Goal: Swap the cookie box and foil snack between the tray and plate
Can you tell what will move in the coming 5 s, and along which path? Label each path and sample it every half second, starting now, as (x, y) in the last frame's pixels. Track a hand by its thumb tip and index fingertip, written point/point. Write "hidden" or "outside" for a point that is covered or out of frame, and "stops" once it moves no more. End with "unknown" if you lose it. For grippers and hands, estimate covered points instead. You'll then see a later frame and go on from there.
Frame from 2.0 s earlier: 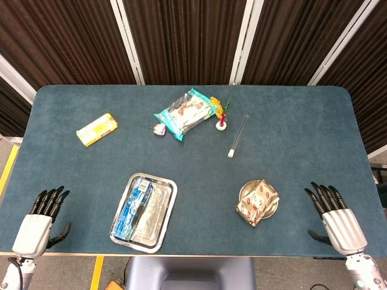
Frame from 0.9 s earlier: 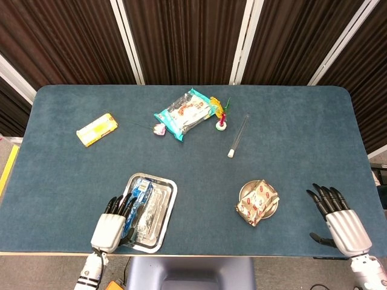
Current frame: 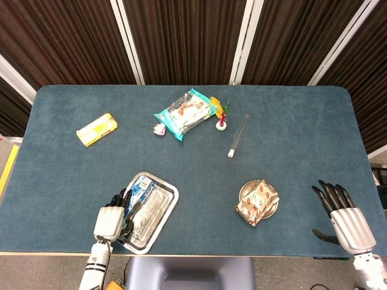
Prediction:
blue cookie box: (132, 204) (134, 198) (140, 175) (178, 159) (193, 153) (190, 152) stops
gold and red foil snack: (258, 202) (258, 202) (258, 202) (258, 202) (258, 202) (258, 202) (258, 202) (258, 202) (260, 200) (245, 213) (221, 224)
round metal plate: (259, 199) (259, 199) (259, 199) (259, 199) (259, 199) (259, 199) (259, 199) (258, 196) (257, 188) stops
left robot hand: (132, 221)/(131, 190) (132, 214)/(130, 187) (137, 191)/(136, 164) (172, 172)/(178, 149) (187, 166)/(197, 144) (166, 176)/(175, 150) (88, 203)/(89, 172) (68, 208)/(64, 177) stops
right robot hand: (313, 230)/(312, 187) (313, 231)/(311, 187) (313, 231)/(311, 187) (321, 222)/(322, 178) (322, 219)/(325, 176) (308, 223)/(303, 181) (274, 223)/(257, 186) (264, 217)/(247, 185) (265, 210)/(254, 184) (249, 220)/(236, 197) (221, 225)/(203, 201)

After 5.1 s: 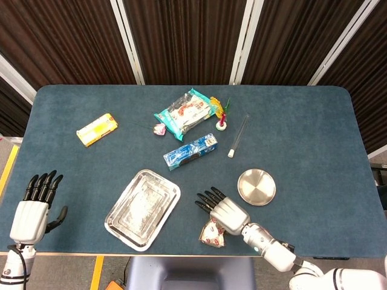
blue cookie box: (190, 152) (190, 152) (190, 152) (190, 152) (197, 152) (235, 158) (261, 172) (263, 183) stops
left robot hand: (65, 207)/(62, 175) (68, 204)/(66, 173) (70, 204)/(68, 172) (65, 200)/(62, 169) (65, 199)/(62, 168) (72, 204)/(71, 173) (76, 207)/(77, 176) (78, 208)/(79, 177) (92, 216)/(97, 186) (142, 241)/(159, 213) (178, 250)/(203, 231)
right robot hand: (215, 225)/(195, 202) (227, 206)/(204, 171) (208, 178)/(190, 145) (188, 169)/(177, 141) (191, 163)/(182, 144) (230, 168)/(223, 144) (254, 181)/(247, 153) (257, 192)/(249, 161) (276, 200)/(269, 160) (315, 223)/(319, 178) (328, 223)/(335, 175)

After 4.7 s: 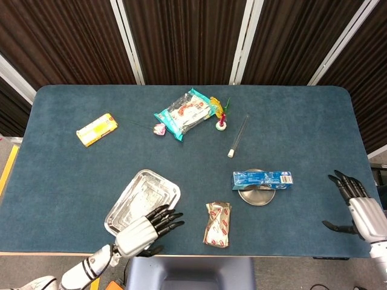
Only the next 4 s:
gold and red foil snack: (218, 224) (218, 224) (218, 224) (218, 223) (216, 222) (201, 216) (175, 204) (153, 200) (151, 204)
left robot hand: (163, 247)/(184, 222) (189, 253)/(216, 237) (202, 246)/(227, 231) (210, 243)/(234, 229) (210, 240)/(230, 228) (198, 231)/(216, 219) (174, 218)/(191, 202) (153, 212)/(170, 191) (114, 217)/(125, 188)
right robot hand: (323, 222)/(328, 176) (331, 224)/(339, 175) (325, 225)/(330, 178) (324, 224)/(327, 177) (325, 223)/(329, 176) (323, 223)/(327, 177) (321, 225)/(324, 179) (319, 226)/(320, 180) (320, 229)/(321, 183)

